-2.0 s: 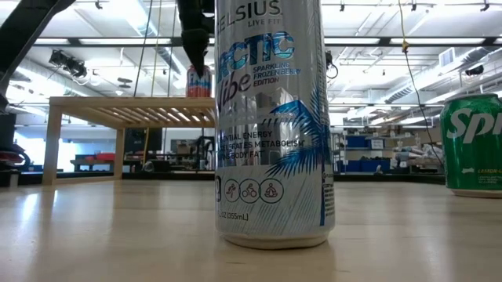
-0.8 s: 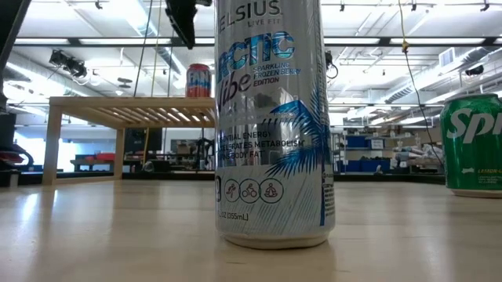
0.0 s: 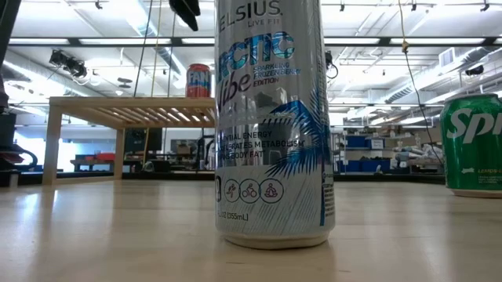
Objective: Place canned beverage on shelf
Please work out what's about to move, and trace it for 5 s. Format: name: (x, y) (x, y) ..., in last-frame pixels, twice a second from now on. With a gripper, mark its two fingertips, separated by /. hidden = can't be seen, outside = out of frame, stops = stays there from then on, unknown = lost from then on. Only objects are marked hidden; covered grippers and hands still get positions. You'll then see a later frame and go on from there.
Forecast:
robot's left gripper: (194, 30)/(197, 16) (183, 14)/outside outside outside outside outside outside outside outside outside outside
robot's right gripper: (248, 7)/(266, 25) (282, 46)/(298, 56) (290, 78)/(307, 84) (269, 98)/(293, 106) (267, 117)/(292, 124) (267, 128)/(291, 136) (267, 129)/(287, 136) (265, 144)/(284, 148) (269, 146)/(283, 149) (282, 132)/(296, 137) (296, 88)/(306, 99)

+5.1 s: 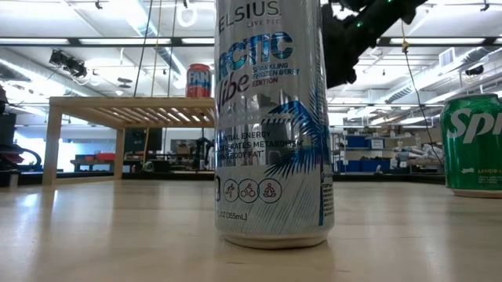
green Sprite can: hidden hidden hidden hidden hidden hidden (229, 0) (227, 0) (217, 0) (183, 0) (154, 8)
robot's left gripper: outside (195, 10)/outside (220, 28)/outside (257, 16)/outside (259, 15)/outside (254, 19)/outside (249, 21)/outside (248, 22)/outside (237, 19)/outside (191, 9)/outside (157, 16)/(164, 4)
robot's right gripper: (298, 80)/(308, 92) (298, 43)/(304, 66) outside/(287, 30) outside/(284, 11) outside/(269, 9) outside outside/(244, 3) outside/(244, 1) outside outside outside

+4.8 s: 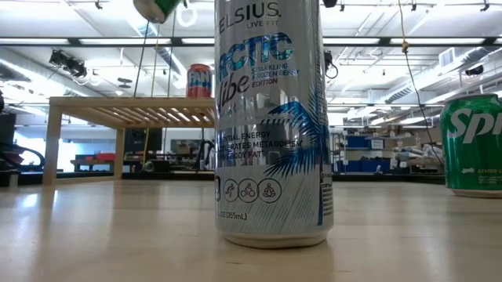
green Sprite can: (162, 0) (142, 19) (154, 44) (151, 64) (147, 72) (152, 77) (154, 78) stops
robot's left gripper: (169, 8)/outside (150, 35)/(157, 25) (161, 58)/(174, 51) (154, 72)/(169, 69) (148, 79)/(164, 76) (154, 90)/(169, 87) (157, 91)/(172, 88) (157, 92)/(172, 88) (158, 89)/(173, 87) stops

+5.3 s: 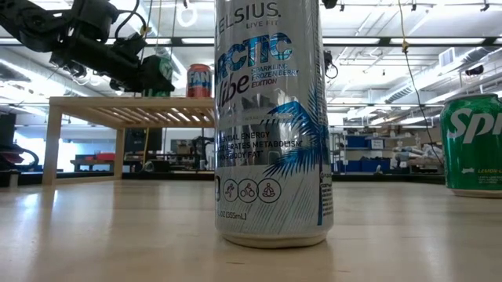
robot's left gripper: (160, 90)/(174, 87) (158, 88)/(175, 86) (157, 63)/(171, 57) (143, 30)/(159, 20) (152, 45)/(168, 33) (153, 54)/(170, 46) (156, 63)/(174, 58) (154, 65)/(171, 60) (158, 61)/(175, 53) (152, 52)/(171, 46) (160, 64)/(179, 56)

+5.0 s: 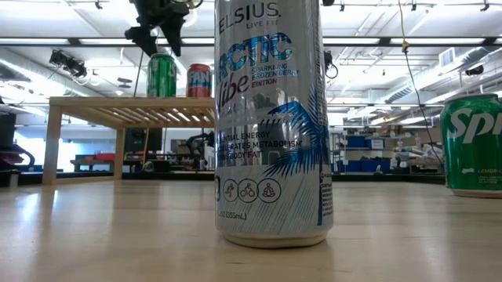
robot's left gripper: (160, 64)/(179, 56) (155, 65)/(173, 58) (158, 79)/(176, 73) (155, 79)/(169, 75) (153, 79)/(163, 74) (160, 78)/(157, 73) (165, 78)/(152, 73) (168, 77)/(148, 75) (173, 78)/(152, 78) (170, 78)/(147, 79) (170, 69)/(148, 70)

